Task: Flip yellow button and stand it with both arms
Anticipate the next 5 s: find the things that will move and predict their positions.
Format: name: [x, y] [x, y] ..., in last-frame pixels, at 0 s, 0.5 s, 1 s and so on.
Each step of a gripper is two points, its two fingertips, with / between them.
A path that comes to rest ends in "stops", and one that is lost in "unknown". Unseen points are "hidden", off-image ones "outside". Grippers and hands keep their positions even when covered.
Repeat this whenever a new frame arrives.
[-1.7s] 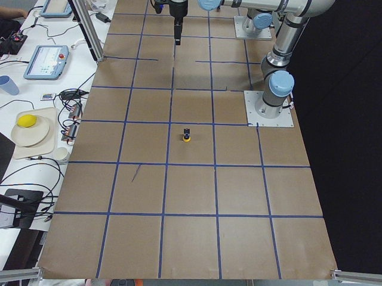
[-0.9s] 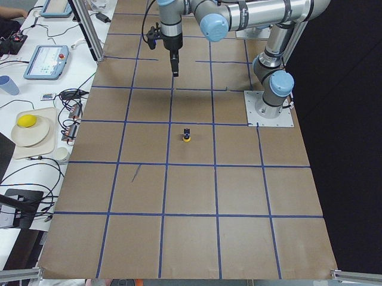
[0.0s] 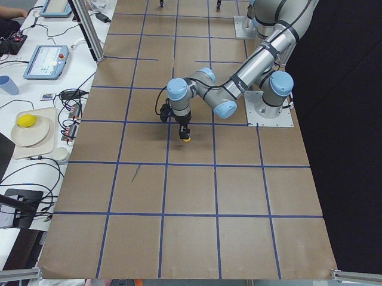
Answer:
robot's left gripper: [186, 139]/[187, 124] [185, 144]/[186, 130] [186, 143]/[187, 129] [187, 141]/[188, 130] [186, 138]/[187, 131] [185, 129]/[186, 123] [178, 99]/[179, 92] [171, 58]/[172, 51] [175, 23]/[175, 15] outside outside

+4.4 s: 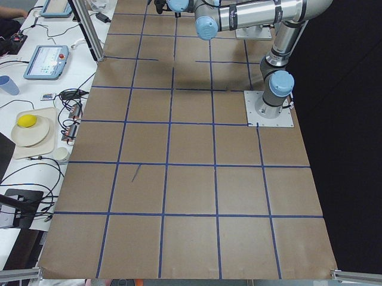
robot's left gripper: [175, 3]/outside outside outside outside stops

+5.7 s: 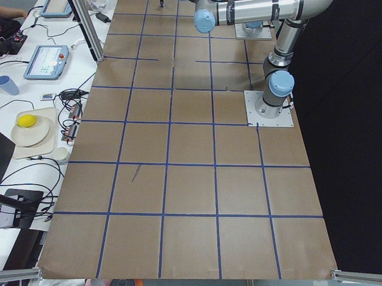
robot's left gripper: outside outside [170, 9]/outside [167, 34]/[160, 17] [171, 49]/[164, 35] [175, 54]/[170, 42] [183, 50]/[179, 38] [187, 49]/[185, 37] [186, 49]/[185, 37] [188, 46]/[186, 34] [188, 46]/[186, 34]
robot's right gripper: outside outside outside [190, 1]/outside [185, 3]/outside [186, 2]/outside [188, 2]/outside [188, 2]/outside [188, 2]/outside [187, 3]/outside outside

